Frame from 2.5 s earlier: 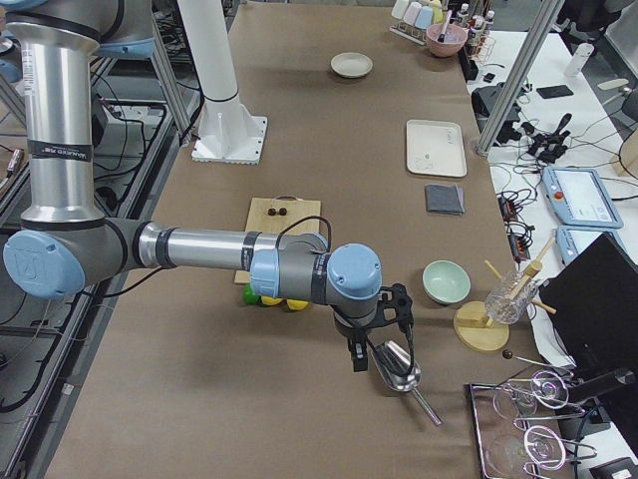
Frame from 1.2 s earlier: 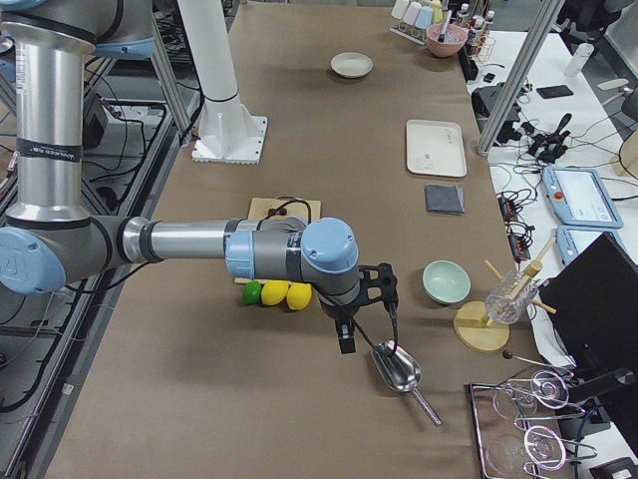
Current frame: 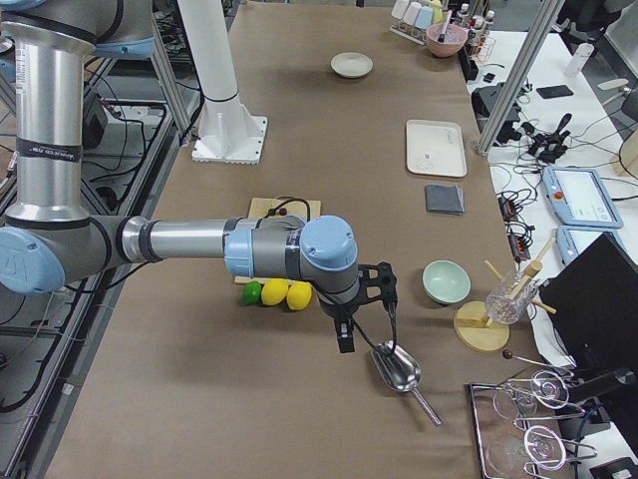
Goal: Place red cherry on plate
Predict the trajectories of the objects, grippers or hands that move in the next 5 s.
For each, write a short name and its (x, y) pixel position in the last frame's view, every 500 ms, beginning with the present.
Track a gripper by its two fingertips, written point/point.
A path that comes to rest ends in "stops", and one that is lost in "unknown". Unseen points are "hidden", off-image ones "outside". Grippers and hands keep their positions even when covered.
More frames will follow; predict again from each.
round cream plate: (352, 65) (352, 65) (352, 65) (352, 65) (353, 63) (359, 54) (365, 45) (361, 64) (351, 98) (343, 126) (339, 138)
left gripper: (347, 352)/(347, 347) (341, 355)/(341, 350) (335, 357)/(335, 352) (330, 359)/(330, 354) (327, 361)/(327, 356) stops
right gripper: outside (360, 36)/(365, 32) (358, 46)/(363, 42) (356, 55)/(360, 51) (356, 56)/(358, 52) (363, 47)/(365, 43) (369, 38)/(371, 34) (365, 55)/(366, 51) (353, 87)/(354, 83) (345, 112)/(346, 108) (341, 125)/(342, 121)

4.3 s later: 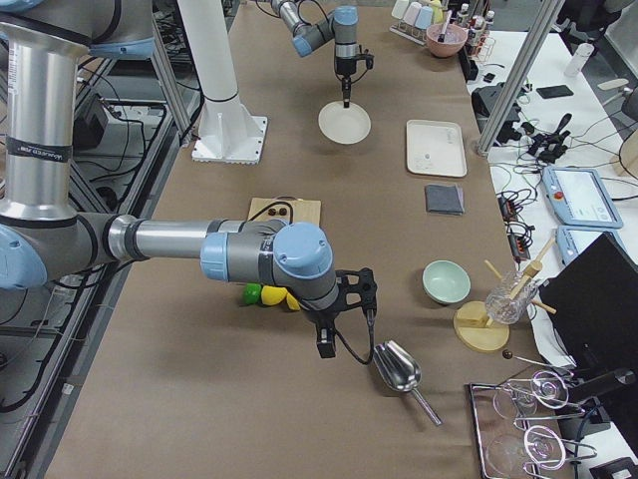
round cream plate: (344, 122) (340, 134) (337, 143) stops
left gripper: (328, 357)/(328, 352) (325, 358)/(325, 353) (324, 358)/(324, 353) (331, 352)/(331, 347) (338, 347)/(338, 342) (343, 342)/(343, 337) (348, 340)/(348, 335) (352, 338)/(352, 333) (354, 292)/(354, 287) (345, 241)/(345, 237) (329, 223)/(326, 219)
right gripper: (346, 108)/(347, 104) (342, 121)/(343, 116) (342, 121)/(343, 116) (348, 84)/(351, 80) (354, 48)/(358, 44) (358, 25)/(363, 22) outside outside outside outside outside

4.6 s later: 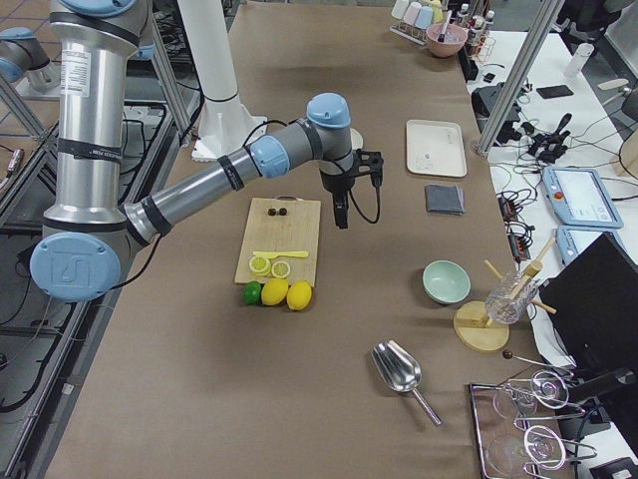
pair of dark red cherries: (277, 212) (277, 212) (277, 212) (277, 212) (277, 212) (277, 212) (277, 212) (276, 212) (278, 205) (281, 190) (303, 154)
left gripper: (343, 229)/(342, 225) (324, 220)/(321, 217) (305, 212)/(301, 209) (291, 209)/(285, 206) (284, 214)/(278, 211) (280, 216)/(272, 214) (279, 216)/(270, 214) (278, 216)/(267, 214) (279, 208)/(269, 206) (284, 192)/(274, 190) (306, 155)/(299, 153)

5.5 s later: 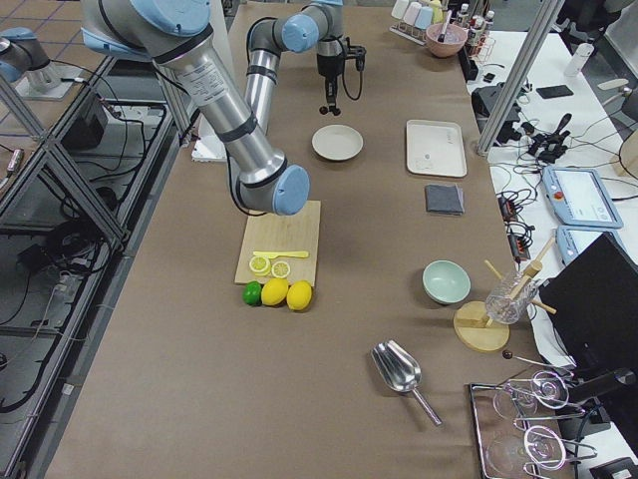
pair of dark red cherries: (330, 111) (331, 123) (334, 136) (337, 144) (336, 141) (335, 137) (337, 140) stops
left gripper: (333, 111)/(330, 109) (334, 123)/(332, 121) (337, 136)/(335, 134) (340, 144)/(338, 142) (339, 141)/(337, 139) (338, 137)/(335, 135) (339, 137)/(336, 133) (344, 138)/(341, 133) (356, 142)/(354, 135) (387, 198)/(392, 190) (399, 256)/(408, 251)

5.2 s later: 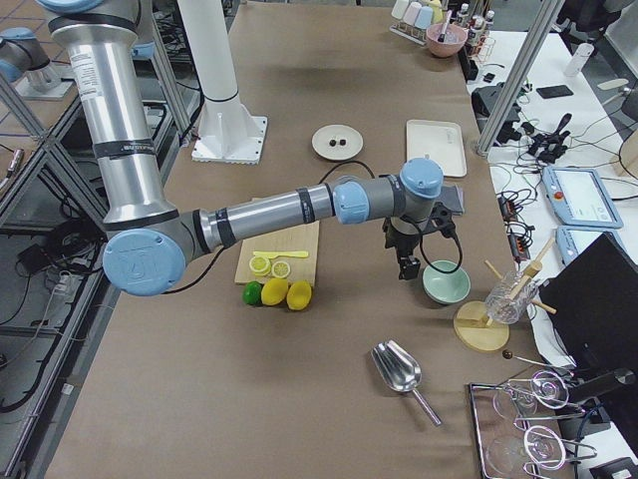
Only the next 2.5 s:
left gripper: (404, 279)/(415, 276) (390, 302)/(401, 299) (376, 324)/(386, 321) (364, 345)/(374, 341) (366, 354)/(376, 350) (368, 362)/(377, 358)

